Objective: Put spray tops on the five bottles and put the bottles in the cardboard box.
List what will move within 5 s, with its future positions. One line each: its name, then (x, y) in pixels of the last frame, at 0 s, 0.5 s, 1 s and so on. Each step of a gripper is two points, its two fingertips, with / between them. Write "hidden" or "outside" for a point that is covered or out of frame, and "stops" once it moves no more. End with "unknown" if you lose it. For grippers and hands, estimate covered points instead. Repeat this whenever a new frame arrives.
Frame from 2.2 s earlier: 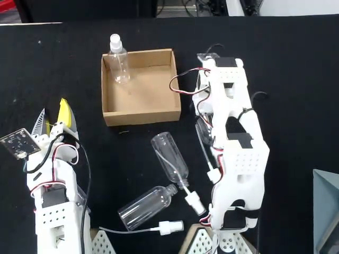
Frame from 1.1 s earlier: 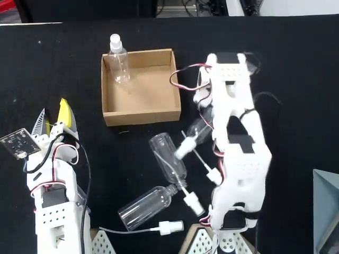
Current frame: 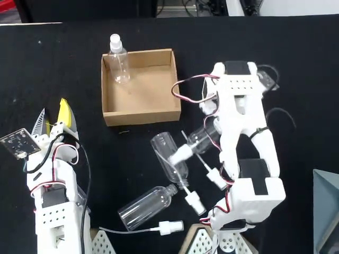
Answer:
clear bottle with white spray top: (201, 140) (210, 132) (212, 138) (213, 145) (213, 147) (213, 147) (213, 147) (213, 147) (213, 147) (213, 145) (213, 143)
right gripper: (211, 120)/(223, 137) (220, 115)/(230, 134) (221, 116)/(233, 135) (222, 116)/(235, 135) (222, 118)/(239, 132) (222, 122)/(244, 127) (225, 128)/(246, 120) (229, 133)/(245, 115) (230, 143)/(240, 121) (227, 151)/(233, 129) (222, 154)/(225, 131)

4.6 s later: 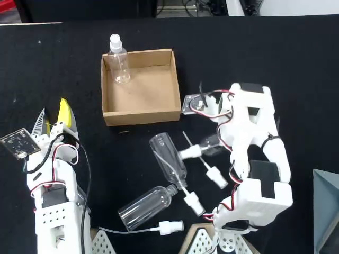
clear bottle with white spray top: (213, 145) (213, 143) (213, 144) (214, 147) (214, 153) (215, 155) (211, 153) (201, 148) (190, 142) (181, 122) (175, 104)
left gripper: (45, 108)/(63, 98) (45, 108)/(63, 98) (45, 108)/(63, 98) (45, 108)/(63, 98) (45, 108)/(63, 98) (45, 108)/(63, 98) (45, 108)/(63, 98) (45, 108)/(64, 98) (45, 108)/(65, 97) (47, 112)/(73, 99) (48, 113)/(76, 99)
right gripper: (226, 153)/(231, 130) (221, 154)/(224, 131) (218, 156)/(220, 133) (215, 159)/(217, 136) (213, 164)/(214, 141) (213, 166)/(213, 143) (209, 164)/(210, 141) (197, 158)/(202, 136) (185, 152)/(194, 131) (174, 132)/(191, 114) (165, 113)/(187, 99)

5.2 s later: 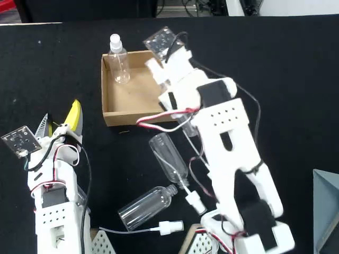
clear bottle with white spray top: (173, 98) (158, 80) (146, 75) (132, 73) (125, 67) (121, 69) (117, 74) (114, 77) (112, 78) (114, 77) (118, 78)
right gripper: (162, 106)/(184, 93) (148, 87)/(171, 74) (136, 81)/(159, 65) (120, 78)/(145, 59) (109, 72)/(134, 56) (105, 71)/(128, 56) (102, 74)/(122, 60) (100, 78)/(119, 65) (98, 78)/(118, 66) (98, 76)/(119, 63) (102, 74)/(123, 61)

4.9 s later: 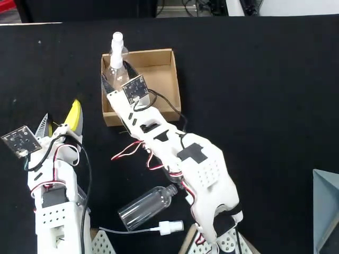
right gripper: (102, 74)/(123, 60) (103, 77)/(124, 64) (104, 80)/(126, 66) (105, 84)/(132, 68) (106, 88)/(138, 69) (110, 91)/(142, 71) (119, 98)/(152, 78) (143, 98)/(175, 82) (150, 113)/(181, 98) (153, 132)/(182, 117) (153, 151)/(181, 134)

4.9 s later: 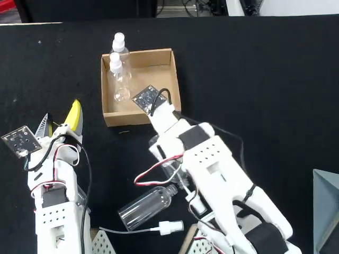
clear uncapped bottle: (169, 159) (167, 162) (164, 164) (158, 158) (142, 150) (125, 136) (125, 117) (138, 103) (165, 101) (187, 109) (210, 116)
clear uncapped bottle: (147, 207) (147, 207) (147, 208) (147, 208) (145, 207) (137, 205) stops
white spray top with tube: (186, 190) (186, 192) (185, 193) (184, 194) (174, 195) (161, 184) (159, 185) stops
right gripper: (154, 146)/(182, 130) (153, 165)/(177, 149) (152, 167)/(172, 153) (146, 160)/(165, 146) (131, 151)/(151, 139) (115, 134)/(137, 127) (114, 110)/(138, 103) (125, 93)/(151, 87) (153, 92)/(179, 90) (177, 100)/(200, 105) (201, 108)/(221, 120)

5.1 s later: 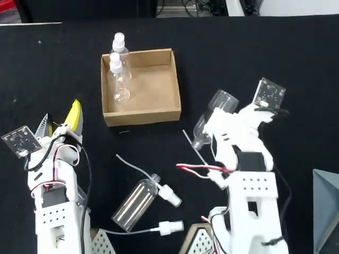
clear uncapped bottle: (215, 117) (224, 125) (228, 136) (230, 143) stops
right gripper: (206, 110)/(225, 123) (216, 117)/(234, 132) (224, 125)/(239, 143) (228, 130)/(241, 150) (233, 124)/(253, 144) (236, 124)/(260, 135) (235, 134)/(259, 127) (235, 142)/(255, 122) (235, 148)/(246, 122) (234, 154)/(237, 125) (233, 160)/(233, 131)

